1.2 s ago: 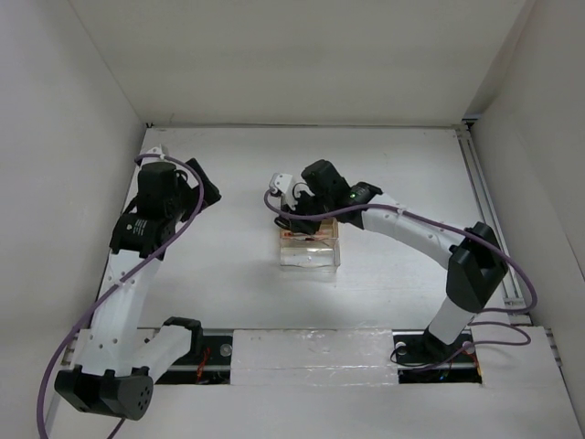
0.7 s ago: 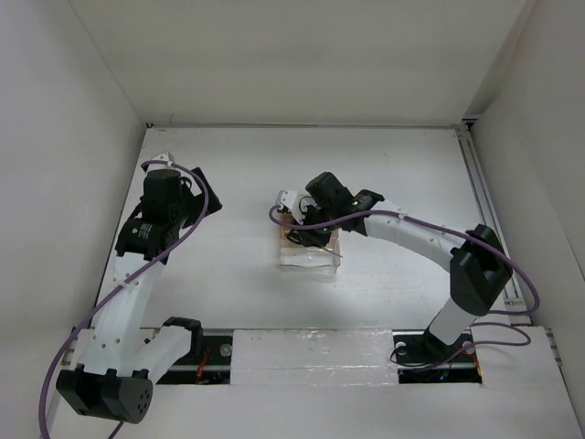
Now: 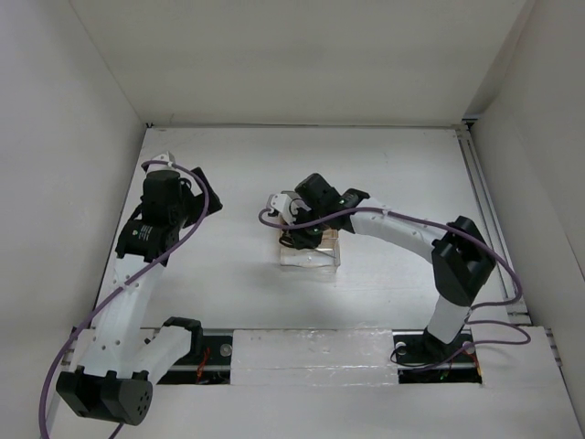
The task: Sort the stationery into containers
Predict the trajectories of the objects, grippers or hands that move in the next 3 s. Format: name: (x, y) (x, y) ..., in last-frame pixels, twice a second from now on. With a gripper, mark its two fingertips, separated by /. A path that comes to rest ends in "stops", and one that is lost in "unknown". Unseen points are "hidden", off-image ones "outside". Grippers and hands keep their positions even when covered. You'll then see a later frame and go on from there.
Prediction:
robot's left gripper: (183, 212)/(216, 197) (185, 211)/(218, 197) (185, 212)/(218, 198) (186, 213)/(218, 199) (183, 214)/(216, 199) (156, 220)/(189, 199) (137, 234)/(166, 210)
robot's right gripper: (296, 247)/(297, 245) (297, 251)/(298, 249) (300, 248)/(300, 246) (298, 251)/(302, 240) (306, 208)/(332, 183) (400, 206)/(432, 198) (448, 232)/(477, 228)

